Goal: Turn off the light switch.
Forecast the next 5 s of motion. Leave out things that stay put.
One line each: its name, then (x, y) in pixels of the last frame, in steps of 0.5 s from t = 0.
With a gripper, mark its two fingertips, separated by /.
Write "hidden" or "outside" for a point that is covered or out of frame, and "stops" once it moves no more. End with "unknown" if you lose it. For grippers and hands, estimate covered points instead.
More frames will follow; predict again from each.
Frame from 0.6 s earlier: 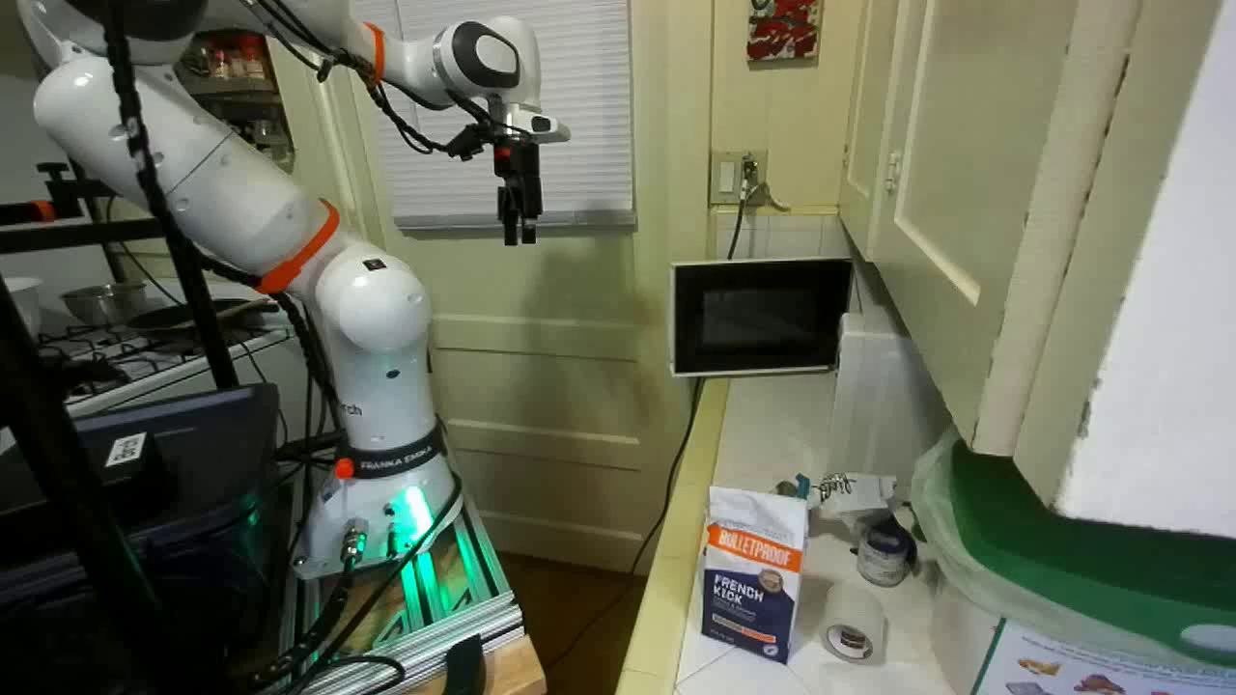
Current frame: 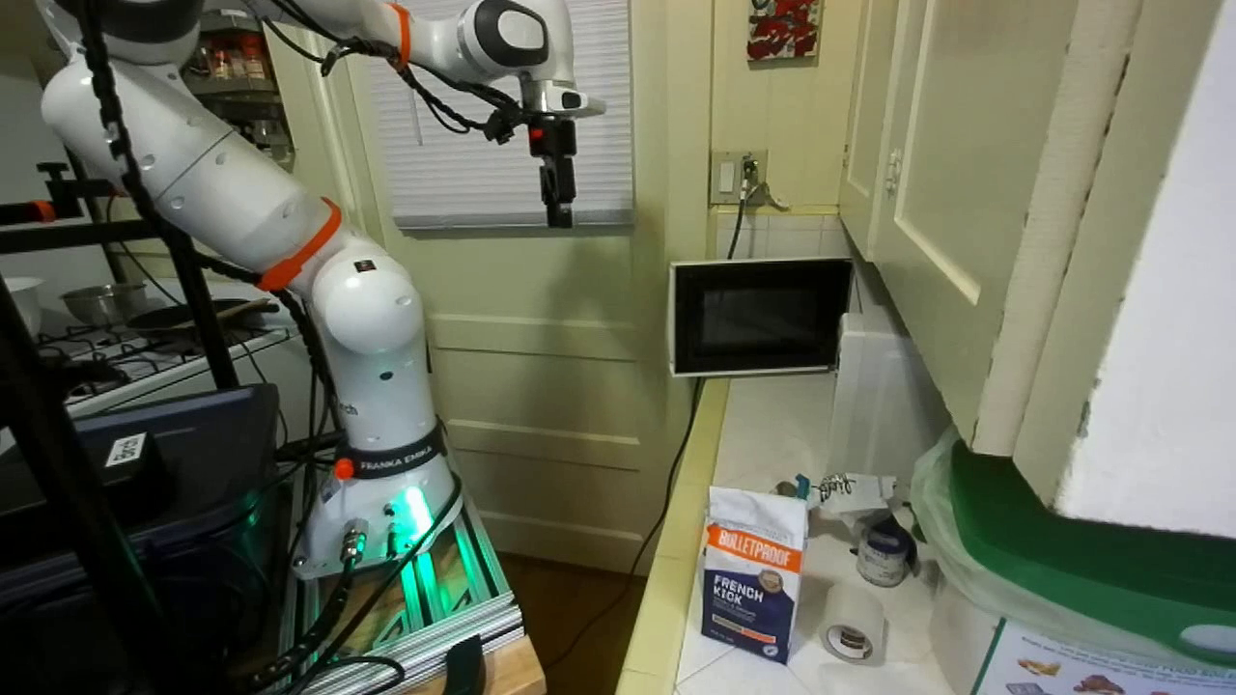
gripper: (569, 230)/(558, 230) (660, 189)/(641, 188) (701, 193)/(669, 193) (705, 192)/(673, 193) (727, 195)/(690, 197) (721, 205)/(695, 206) (714, 198)/(711, 198) (717, 190)/(717, 190) stops

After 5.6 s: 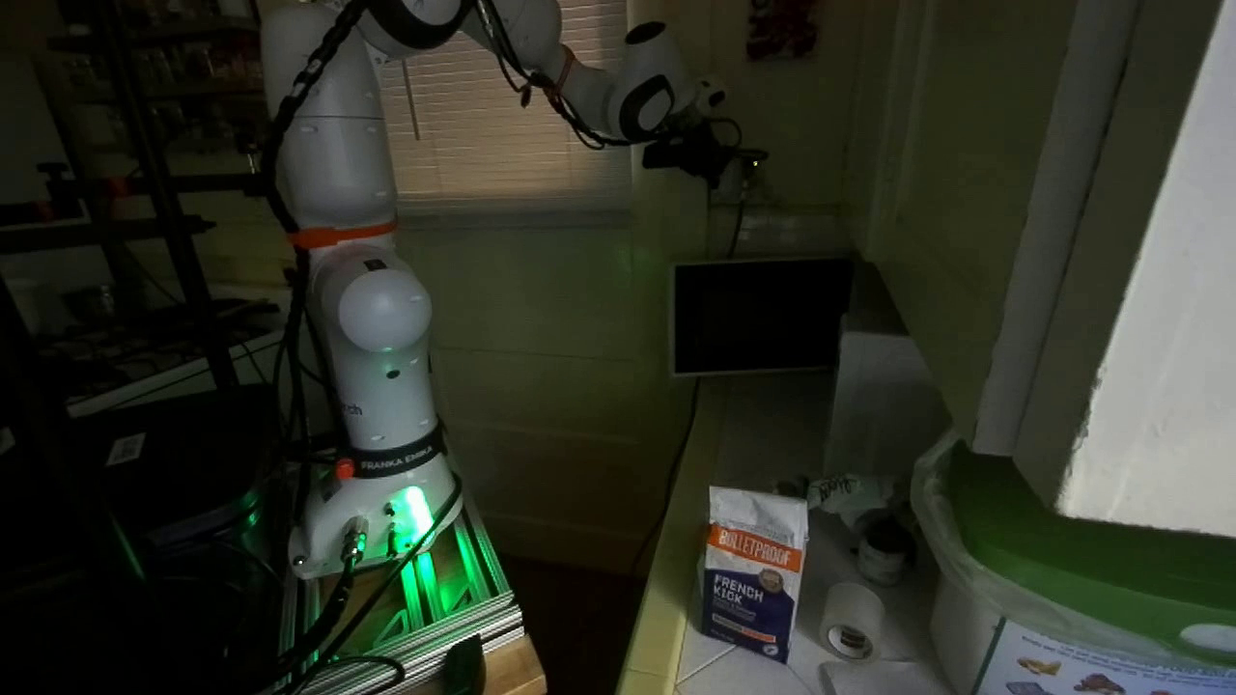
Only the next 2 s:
gripper: (717, 186)/(717, 186) (703, 183)/(703, 183) (695, 184)/(695, 184) (696, 182)/(681, 182) (692, 180)/(661, 180)

